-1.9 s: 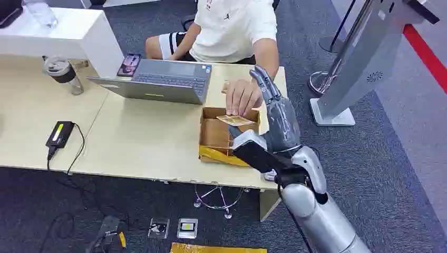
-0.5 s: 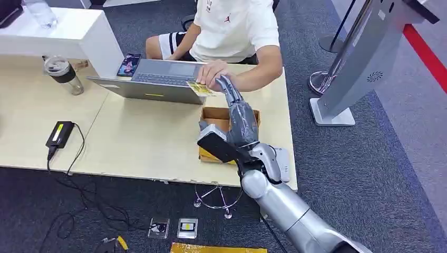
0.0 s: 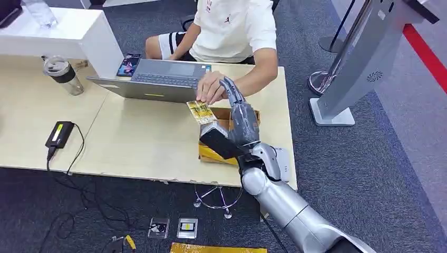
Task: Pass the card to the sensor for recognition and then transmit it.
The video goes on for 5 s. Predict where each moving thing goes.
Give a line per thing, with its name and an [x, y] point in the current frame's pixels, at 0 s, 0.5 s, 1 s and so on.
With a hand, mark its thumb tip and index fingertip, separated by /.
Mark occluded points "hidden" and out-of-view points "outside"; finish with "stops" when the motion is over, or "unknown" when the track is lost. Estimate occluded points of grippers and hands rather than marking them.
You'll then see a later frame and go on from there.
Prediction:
yellow printed card: [201, 112] [205, 121] hidden hidden hidden hidden hidden hidden [286, 154] [287, 156] [290, 152]
robot hand: [207, 124]/[221, 80] [207, 126]/[220, 84] [214, 124]/[222, 96] [220, 121]/[223, 108] [233, 121]/[233, 116] [257, 125]/[256, 119] [281, 128]/[278, 122] [283, 138]/[280, 133] [288, 152]/[286, 145] [292, 159]/[291, 153] [294, 154]/[293, 148]
human hand: [203, 97]/[198, 100] [203, 110]/[198, 114] [209, 89]/[205, 89] [215, 67]/[212, 63] [220, 58]/[218, 52] [226, 66]/[223, 62] [233, 75]/[228, 71] [231, 77]/[226, 74] [230, 79]/[225, 75] [230, 79]/[226, 76] [235, 80]/[230, 78]

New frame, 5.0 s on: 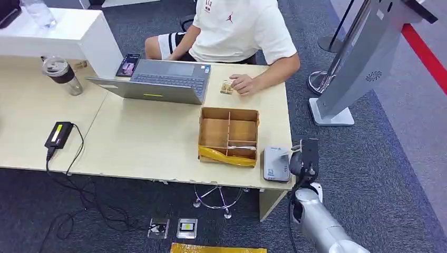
yellow printed card: [290, 152] [277, 74] hidden hidden [234, 75] [234, 87] stops
robot hand: [294, 154]/[293, 148] [284, 78]/[281, 68] [204, 62]/[205, 51] [222, 67]/[223, 57] [232, 72]/[242, 56] [231, 78]/[262, 44] [224, 104]/[244, 71] [216, 131]/[227, 98] [212, 139]/[224, 108] [213, 142]/[225, 115] [219, 144]/[229, 117]
human hand: [235, 80]/[230, 78] [263, 64]/[251, 80] [187, 64]/[181, 85] [211, 68]/[201, 82] [228, 72]/[220, 83] [237, 76]/[237, 92] [237, 77]/[238, 94] [237, 77]/[239, 96] [237, 76]/[239, 94] [236, 77]/[239, 93] [233, 80]/[238, 93]

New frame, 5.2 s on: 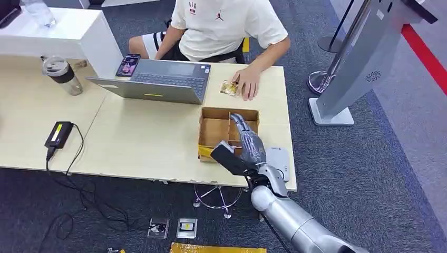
robot hand: [222, 145]/[231, 116] [231, 140]/[245, 111] [238, 137]/[253, 108] [229, 113]/[251, 75] [226, 97]/[254, 48] [247, 120]/[273, 62] [259, 177]/[280, 127] [246, 179]/[256, 132] [235, 179]/[237, 134] [235, 171]/[236, 130] [240, 166]/[244, 125]

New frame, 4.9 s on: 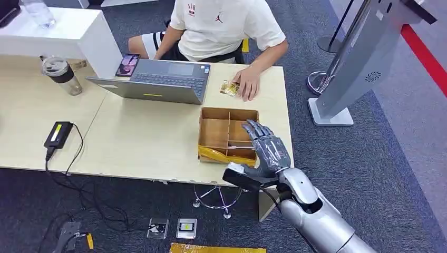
robot hand: [240, 166]/[243, 125] [242, 166]/[247, 127] [241, 161]/[246, 126] [239, 154]/[243, 125] [238, 149]/[241, 123] [243, 147]/[243, 121] [252, 140]/[254, 112] [265, 131]/[269, 99] [262, 137]/[266, 103] [255, 146]/[258, 114] [249, 151]/[251, 120]

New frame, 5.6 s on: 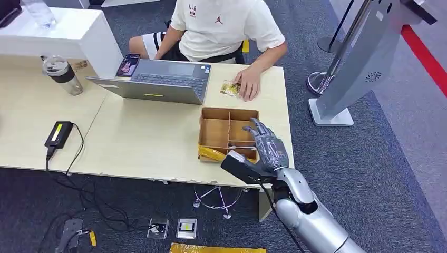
white-edged card: [242, 147] [242, 147] [242, 147] [242, 147] [242, 147] [242, 147] [242, 147] [242, 147] [244, 146] [246, 140] [247, 139]
robot hand: [243, 157]/[244, 128] [245, 157]/[245, 128] [246, 157]/[247, 129] [247, 157]/[248, 131] [247, 156]/[248, 133] [242, 153]/[242, 134] [237, 152]/[237, 135] [239, 152]/[239, 135] [248, 148]/[248, 132] [253, 145]/[254, 136] [255, 143]/[258, 132]

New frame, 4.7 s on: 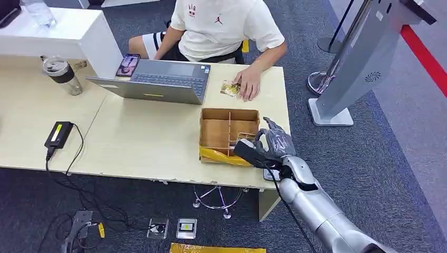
white-edged card: [247, 138] [246, 139] [246, 139] [245, 140] hidden hidden [242, 149] stops
robot hand: [256, 143]/[256, 137] [255, 143]/[259, 128] [255, 142]/[262, 120] [252, 140]/[261, 111] [239, 135]/[242, 102] [237, 144]/[239, 115] [236, 152]/[236, 129] [233, 157]/[232, 143] [229, 161]/[229, 143] stops
human hand: [234, 82]/[240, 96] [230, 85]/[232, 99] [226, 89]/[224, 102] [224, 92]/[220, 103] [233, 92]/[228, 98] [233, 89]/[228, 93] stops

